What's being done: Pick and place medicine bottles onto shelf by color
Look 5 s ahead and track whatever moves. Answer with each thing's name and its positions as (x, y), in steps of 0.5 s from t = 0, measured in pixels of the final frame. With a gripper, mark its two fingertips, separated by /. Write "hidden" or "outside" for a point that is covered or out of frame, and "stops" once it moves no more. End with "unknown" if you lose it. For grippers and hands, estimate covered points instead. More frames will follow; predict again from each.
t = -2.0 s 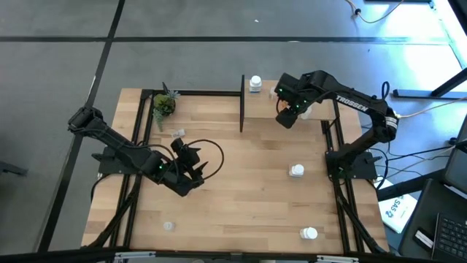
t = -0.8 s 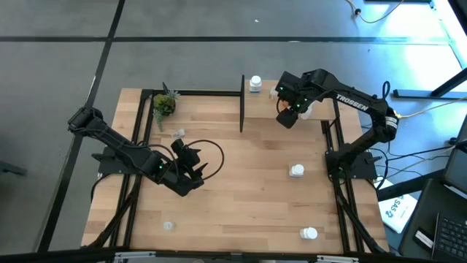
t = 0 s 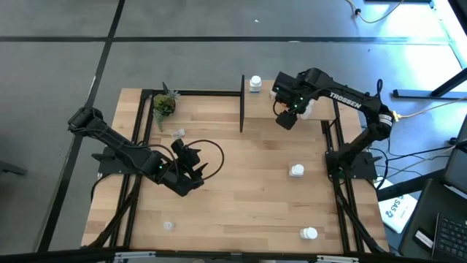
robot's right gripper: (288, 120)/(294, 112) (285, 117)/(292, 108) (287, 114)/(293, 105) stops

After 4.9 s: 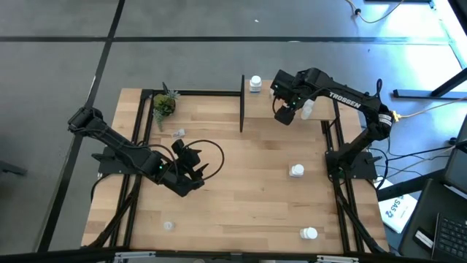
robot's left gripper: (202, 152)/(209, 163) (202, 152)/(209, 163) (202, 152)/(209, 163) (202, 152)/(209, 163) (202, 152)/(209, 163) (203, 151)/(209, 163) (189, 138)/(192, 151) (178, 134)/(179, 146) (180, 132)/(181, 142) (183, 129)/(184, 139) (182, 126)/(183, 137)
robot's right gripper: (286, 113)/(292, 103) (284, 107)/(293, 96) (287, 106)/(296, 94) (281, 134)/(287, 119) (267, 171)/(266, 154) stops

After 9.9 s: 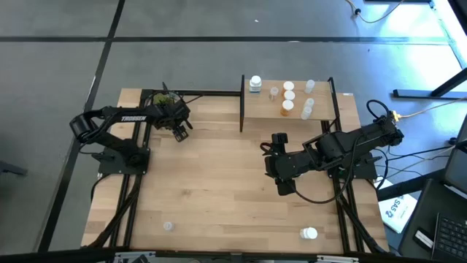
small clear bottle: hidden hidden hidden (215, 144) (221, 154) (230, 166) (236, 171) (240, 174) (240, 177) hidden hidden
robot's left gripper: (176, 121)/(181, 128) (177, 122)/(181, 129) (182, 125)/(185, 129) (206, 133)/(208, 137) (226, 150)/(227, 155) (234, 163)/(236, 169) (240, 167)/(241, 173) (244, 172)/(244, 178) (244, 176)/(244, 182) stops
robot's right gripper: (266, 174)/(264, 156) (266, 174)/(264, 156) (266, 174)/(264, 156) (269, 173)/(267, 155) (271, 175)/(269, 157) (271, 181)/(269, 163) (269, 182)/(267, 164) (260, 188)/(254, 173) (250, 189)/(241, 176) (248, 190)/(238, 179) (247, 189)/(236, 178)

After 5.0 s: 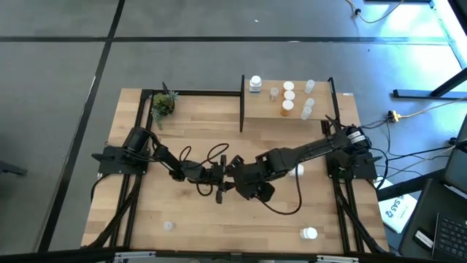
robot's left gripper: (244, 178)/(243, 184) (244, 178)/(243, 184) (244, 178)/(243, 184) (244, 178)/(243, 184) (244, 177)/(243, 185) (244, 177)/(243, 186) (241, 177)/(240, 186) (238, 177)/(237, 185) (232, 173)/(231, 182) (224, 163)/(223, 173) (219, 157)/(219, 167)
robot's right gripper: (247, 189)/(236, 178) (247, 190)/(235, 180) (246, 187)/(235, 178) (243, 184)/(237, 178) (243, 184)/(237, 178) (244, 184)/(238, 178) (246, 184)/(239, 178) (254, 182)/(249, 175) (260, 176)/(256, 168) (266, 158)/(265, 149) (268, 129)/(273, 123)

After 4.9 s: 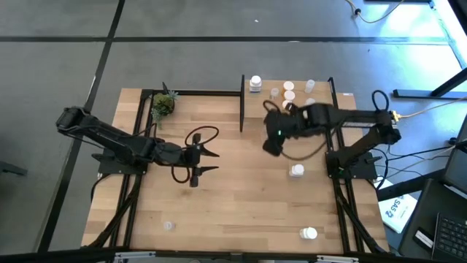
robot's right gripper: (268, 134)/(272, 126) (269, 111)/(275, 107) (270, 102)/(277, 97) (271, 100)/(277, 95) (272, 101)/(278, 95) (271, 100)/(277, 94) (273, 97)/(279, 91) (271, 101)/(276, 95) (272, 97)/(277, 91) (273, 102)/(278, 96) (271, 104)/(276, 98)

